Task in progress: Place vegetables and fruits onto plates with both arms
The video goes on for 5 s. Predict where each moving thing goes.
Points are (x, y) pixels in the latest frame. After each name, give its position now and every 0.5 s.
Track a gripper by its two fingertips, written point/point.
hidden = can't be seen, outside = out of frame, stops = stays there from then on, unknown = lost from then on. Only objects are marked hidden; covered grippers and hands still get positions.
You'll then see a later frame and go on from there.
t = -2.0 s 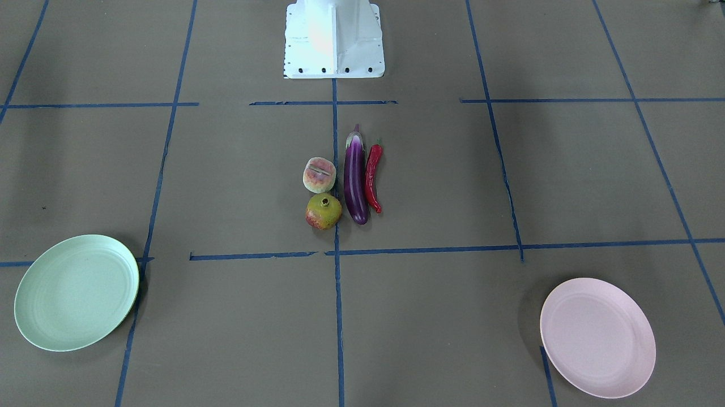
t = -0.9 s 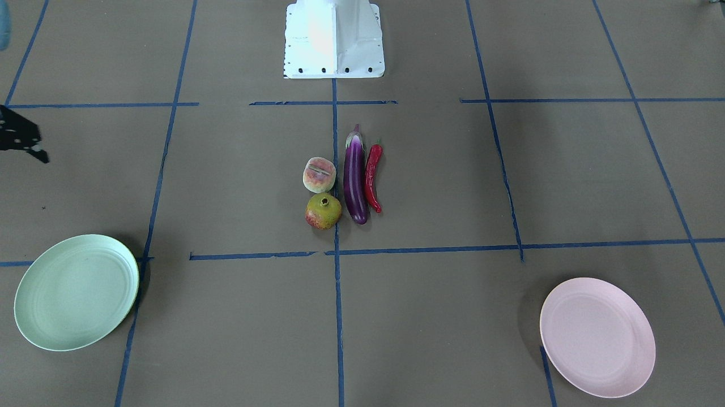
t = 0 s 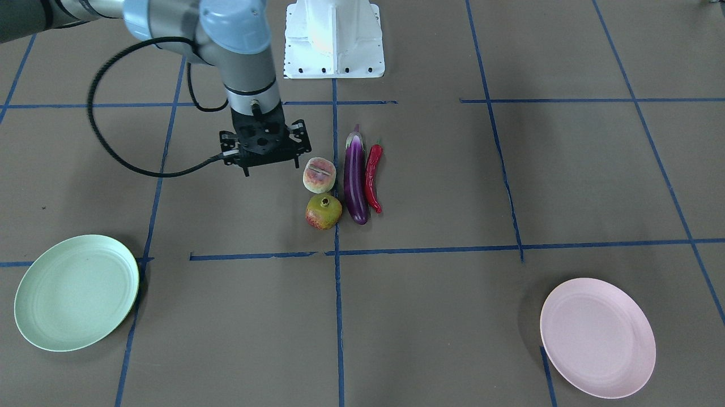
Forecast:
pink flat peach: (319, 175) (319, 175) (319, 175) (304, 181) (284, 190) (189, 224) (73, 265) (62, 272) stops
robot's right gripper: (294, 167)/(248, 175) (337, 175)/(295, 181) (342, 175)/(302, 180) (340, 176)/(304, 181) (318, 180)/(283, 185) (188, 224)/(147, 236) (92, 257)/(50, 274) (78, 265)/(28, 285) (90, 267)/(37, 285) (234, 247)/(185, 262) (340, 211)/(296, 220)

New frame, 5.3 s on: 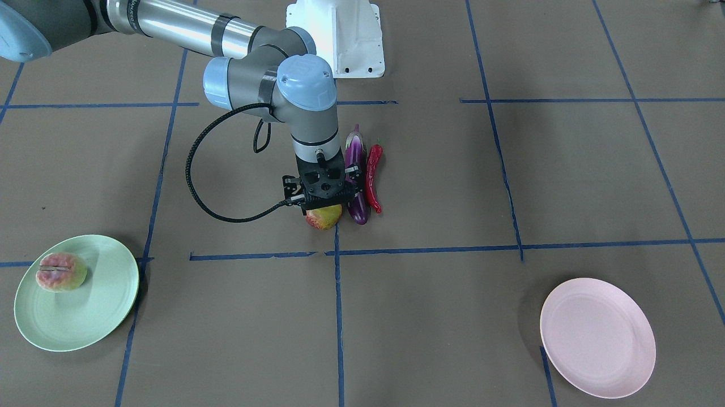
green-red pomegranate: (324, 211) (281, 234) (238, 257) (194, 280) (109, 292) (96, 299) stops
robot's left gripper: outside outside outside outside outside outside outside outside outside (680, 172)/(634, 161) (509, 174)/(468, 165)
robot's right gripper: (349, 207)/(307, 215) (344, 209)/(304, 216) (334, 219)/(298, 225) (235, 268)/(192, 279) (111, 285)/(65, 302) (99, 287)/(44, 306) (6, 293)/outside outside outside outside outside

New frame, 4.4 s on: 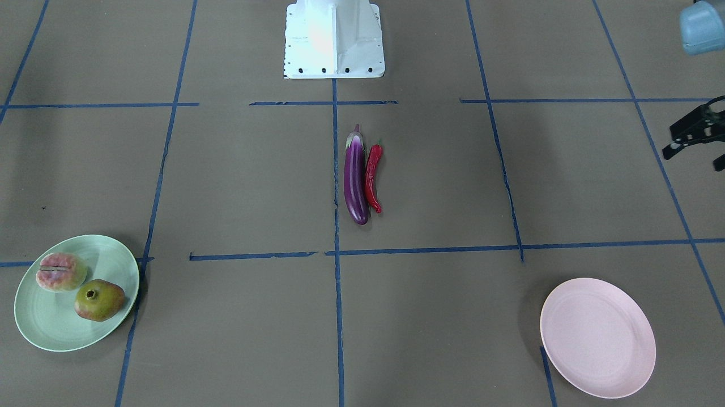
purple eggplant: (355, 177) (355, 177) (355, 177) (355, 177) (359, 182) (375, 196) (390, 210) (452, 251) (529, 301) (591, 341) (589, 341)
robot's left gripper: (713, 167)/(666, 156) (539, 175)/(497, 166) (428, 167)/(388, 165) (382, 157)/(344, 159) (367, 163)/(336, 166) (355, 165)/(343, 166) (375, 180)/(363, 181) (489, 255)/(476, 257) (575, 316)/(562, 318) (603, 321)/(573, 323) (566, 285)/(522, 283)

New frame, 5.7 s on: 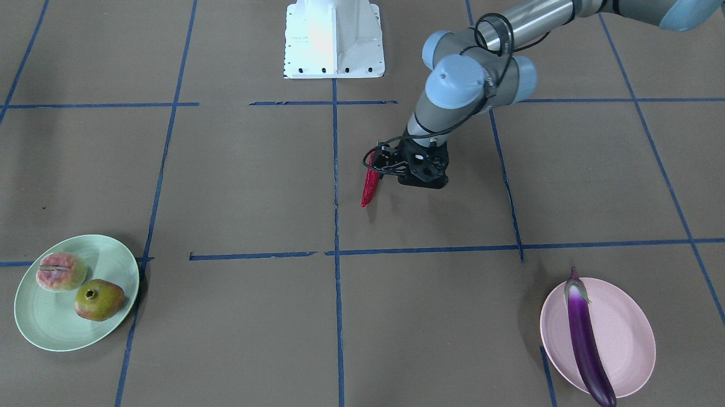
red chili pepper: (373, 175) (373, 175) (397, 191) (478, 243) (559, 296) (604, 331) (608, 344) (611, 347) stops
robot's left gripper: (420, 182)/(383, 178) (395, 166)/(360, 163) (387, 167)/(366, 165) (410, 194)/(399, 194) (539, 263)/(527, 265) (624, 315)/(609, 316) (650, 317)/(604, 316) outside/(689, 282) outside outside outside

